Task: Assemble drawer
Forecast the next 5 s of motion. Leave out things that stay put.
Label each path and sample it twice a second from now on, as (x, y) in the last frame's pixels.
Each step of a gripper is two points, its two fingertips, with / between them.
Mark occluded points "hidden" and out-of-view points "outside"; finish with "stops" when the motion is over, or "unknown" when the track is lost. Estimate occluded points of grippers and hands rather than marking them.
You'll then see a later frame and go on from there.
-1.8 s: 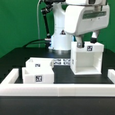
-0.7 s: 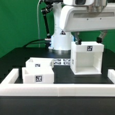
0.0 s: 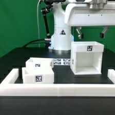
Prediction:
white drawer housing: (87, 57) (87, 57) (87, 57) (87, 57) (88, 57) (84, 60) (82, 63) (83, 65) (84, 66) (86, 66) (90, 65)
gripper: (83, 38)/(100, 37) (86, 39)/(102, 38) (91, 45)/(106, 44) (95, 47)/(104, 46) (99, 46)/(100, 46) (97, 47)/(98, 47) (93, 51)/(94, 51) (94, 52)/(95, 52) (98, 54)/(99, 53) (104, 54)/(105, 54) (106, 54)/(107, 54)

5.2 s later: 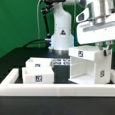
white drawer housing: (91, 65) (96, 65) (102, 67) (105, 70) stops
gripper: (105, 55)/(106, 55) (107, 55)/(108, 55) (111, 58)/(111, 58) (113, 60)/(114, 60) (111, 58)/outside (108, 46)/outside (99, 46)/outside (73, 46)/(94, 43) (61, 47)/(81, 45) (37, 59)/(56, 57) (40, 65)/(58, 62)

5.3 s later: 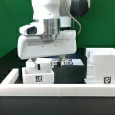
white drawer with knob: (38, 76) (38, 76) (38, 76) (40, 76) (44, 73) (48, 72) (53, 73) (58, 74) (66, 76) (68, 76) (72, 77)
gripper: (39, 70)/(57, 68) (41, 77)/(57, 74) (48, 75)/(55, 74) (51, 75)/(52, 75) (54, 70)/(55, 69) (54, 69)/(54, 68) (53, 68)/(53, 67) (57, 70)/(57, 69) (61, 72)/(61, 72) (63, 73)/(63, 72) (69, 73)/(69, 73)

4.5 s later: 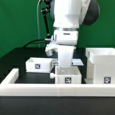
white drawer with knob: (68, 76) (72, 77) (77, 78) (81, 78) (81, 79) (81, 79) (81, 79) (81, 79) (81, 79) (82, 78) (84, 78)
gripper: (63, 73)/(63, 72) (69, 73)/(69, 73) (72, 73)/(72, 73) (76, 75)/(76, 75) (78, 75)/(78, 75) (78, 76)/(78, 73) (70, 69)/(71, 62) (64, 72)/(64, 65) (62, 79)/(63, 71) (66, 79)/(67, 72) (69, 80)/(69, 73)

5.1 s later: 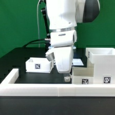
white drawer with knob: (84, 78) (84, 78) (87, 78) (90, 78) stops
gripper: (69, 80)/(69, 73) (69, 82)/(69, 75) (70, 84)/(69, 77) (75, 84)/(73, 76) (72, 84)/(72, 77) (75, 83)/(73, 76) (74, 82)/(73, 75) (73, 83)/(72, 75) (74, 81)/(73, 73) (71, 82)/(71, 74) (70, 80)/(68, 71)

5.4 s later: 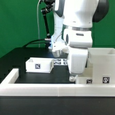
white drawer housing: (104, 70) (104, 70) (105, 70) (106, 69) (107, 68) (105, 70) stops
white drawer with knob: (89, 78) (94, 78) (98, 78) (99, 77) (101, 76) (100, 79) stops
gripper: (72, 79)/(69, 71) (83, 78)/(79, 69) (73, 81)/(71, 71) (82, 79)/(79, 69) (85, 76)/(82, 66) (66, 77)/(63, 68) (54, 64)/(53, 58) (48, 61)/(49, 55) (43, 61)/(50, 57) (38, 57)/(51, 56) (41, 57)/(56, 57)

